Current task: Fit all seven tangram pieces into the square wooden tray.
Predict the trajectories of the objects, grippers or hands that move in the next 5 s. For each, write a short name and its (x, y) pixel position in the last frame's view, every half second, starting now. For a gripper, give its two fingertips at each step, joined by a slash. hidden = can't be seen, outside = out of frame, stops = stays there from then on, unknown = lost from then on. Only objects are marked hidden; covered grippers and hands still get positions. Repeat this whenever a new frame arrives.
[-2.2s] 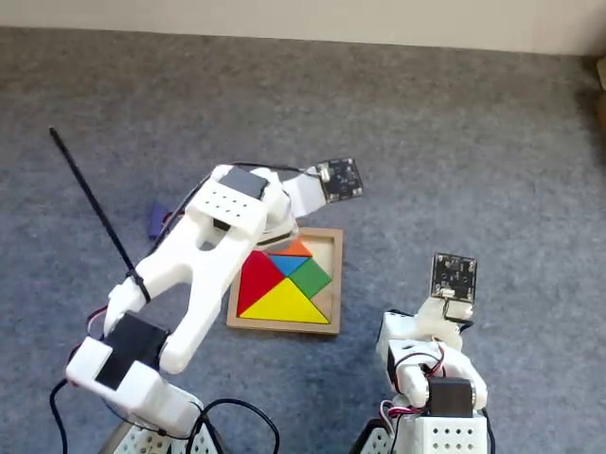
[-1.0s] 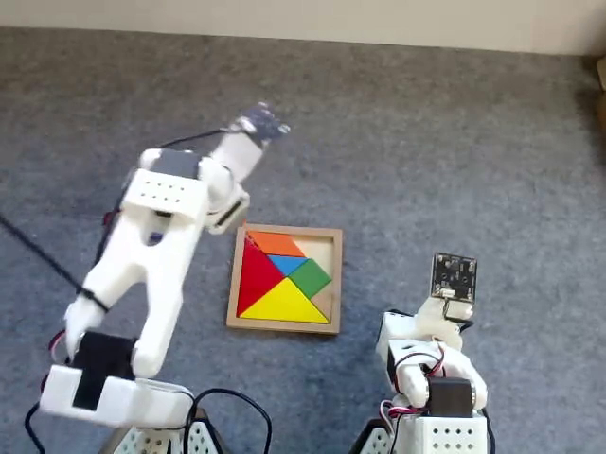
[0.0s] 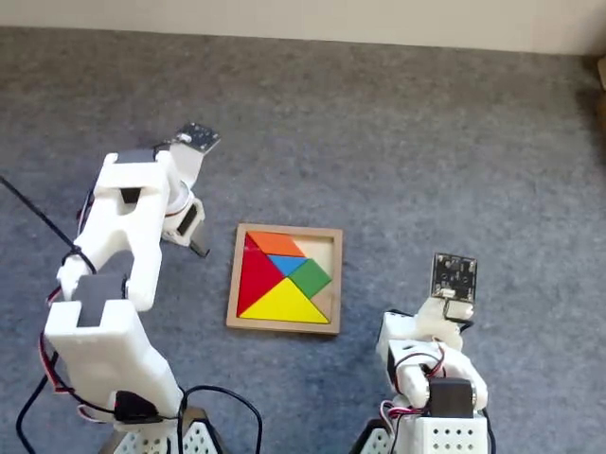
purple triangle tangram piece: hidden (151, 214) (152, 214) (155, 215) (159, 216) hidden hidden (242, 228) (269, 237) (285, 242) (292, 254)
left gripper: (156, 233)/(205, 254) (134, 214)/(180, 230) (130, 209)/(175, 221) (137, 213)/(176, 224) (152, 213)/(174, 220) (161, 211)/(176, 215) (193, 212)/(206, 217) (238, 222)/(250, 228) (265, 229)/(278, 234) (280, 233)/(293, 237) (288, 243)/(313, 253)

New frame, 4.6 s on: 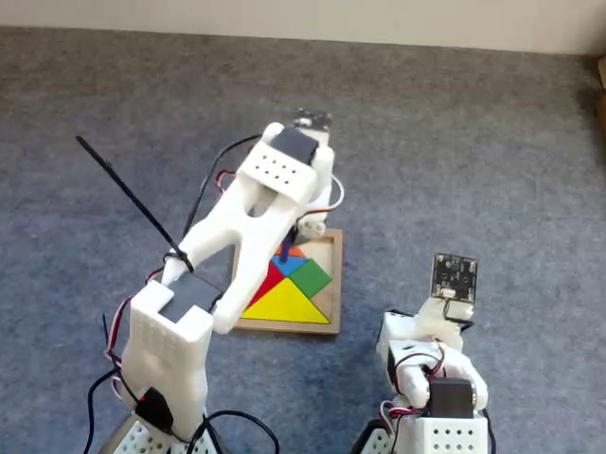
purple triangle tangram piece: (288, 243) (293, 256) (308, 261) (305, 261) (302, 261) (309, 254) (311, 252) (309, 253) (318, 243) (319, 250) (319, 250)
left gripper: (283, 234)/(296, 237) (289, 246)/(317, 257) (307, 250)/(342, 268) (300, 253)/(330, 271) (293, 255)/(319, 275) (299, 251)/(328, 260) (302, 239)/(338, 234) (299, 252)/(326, 256) (305, 243)/(334, 242) (316, 245)/(346, 247) (313, 244)/(324, 247)

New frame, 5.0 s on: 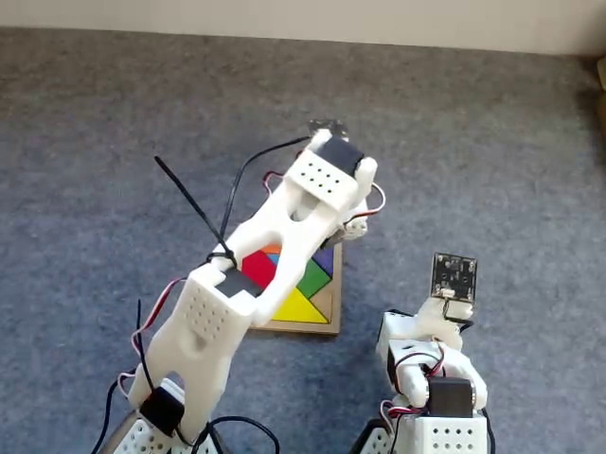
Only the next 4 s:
left gripper: (313, 244)/(324, 247) (301, 249)/(311, 251) (299, 248)/(309, 250) (295, 232)/(305, 234) (286, 214)/(294, 215) (253, 204)/(260, 205) (185, 204)/(192, 204) (148, 246)/(155, 246) (151, 305)/(160, 305)

